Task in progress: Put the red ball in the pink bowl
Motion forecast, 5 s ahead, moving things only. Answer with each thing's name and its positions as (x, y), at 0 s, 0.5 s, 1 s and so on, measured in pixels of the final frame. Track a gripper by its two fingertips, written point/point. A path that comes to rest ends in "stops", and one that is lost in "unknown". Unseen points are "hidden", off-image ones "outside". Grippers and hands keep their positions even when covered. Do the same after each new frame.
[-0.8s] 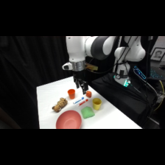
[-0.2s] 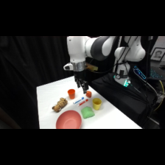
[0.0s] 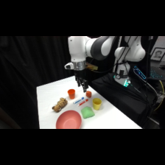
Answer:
red ball: (89, 94) (89, 94) (89, 94) (89, 94) (89, 94) (88, 94) (88, 93) (88, 93) (87, 90) (86, 87) (85, 83)
gripper: (79, 86)/(85, 92) (82, 83)/(86, 88) (84, 84)/(87, 88) (86, 85)/(89, 90) (88, 88)/(91, 92) (88, 90)/(90, 96) (88, 92)/(90, 97) (88, 93)/(88, 94) (87, 91)/(87, 91) (86, 87)/(86, 88) (85, 84)/(85, 85)

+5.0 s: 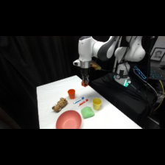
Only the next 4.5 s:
red ball: (85, 83) (81, 87) (77, 91) (71, 99) (67, 107) (68, 114) (70, 120) (71, 124) stops
gripper: (85, 84)/(85, 85) (83, 86)/(83, 87) (78, 91)/(78, 92) (71, 99)/(71, 100) (67, 107)/(67, 108) (69, 115)/(69, 116) (68, 116)/(70, 121) (69, 111)/(73, 123) (68, 104)/(73, 115) (66, 98)/(71, 110)

